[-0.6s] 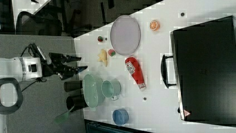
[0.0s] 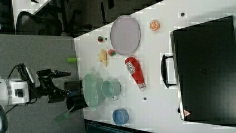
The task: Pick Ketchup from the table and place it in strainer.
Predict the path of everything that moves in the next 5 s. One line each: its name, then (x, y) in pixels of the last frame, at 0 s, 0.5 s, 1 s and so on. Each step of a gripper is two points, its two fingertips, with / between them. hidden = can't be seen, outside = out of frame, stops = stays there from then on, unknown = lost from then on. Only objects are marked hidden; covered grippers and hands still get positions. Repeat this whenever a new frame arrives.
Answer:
red ketchup bottle: (135, 72) (135, 72) (135, 72) (135, 72) (135, 72) (135, 72) (133, 71) (126, 72) (107, 75) (92, 83) (77, 91)
black robot gripper: (71, 74)/(77, 91) (88, 71)/(94, 82) (105, 67)/(110, 73) (121, 65)/(126, 66) (128, 69)/(134, 70) (134, 71)/(140, 72) (134, 70)/(139, 71) (127, 71)/(132, 71) (108, 73)/(114, 74) (93, 82)/(98, 82) (78, 91)/(83, 92)

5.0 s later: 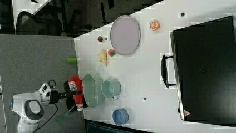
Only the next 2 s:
red ketchup bottle: (76, 92) (86, 91) (90, 91) (92, 91) (94, 91)
black robot gripper: (77, 92)/(82, 93) (81, 93)/(87, 94) (80, 87)/(87, 91) (77, 79)/(84, 88) (74, 72)/(82, 85)

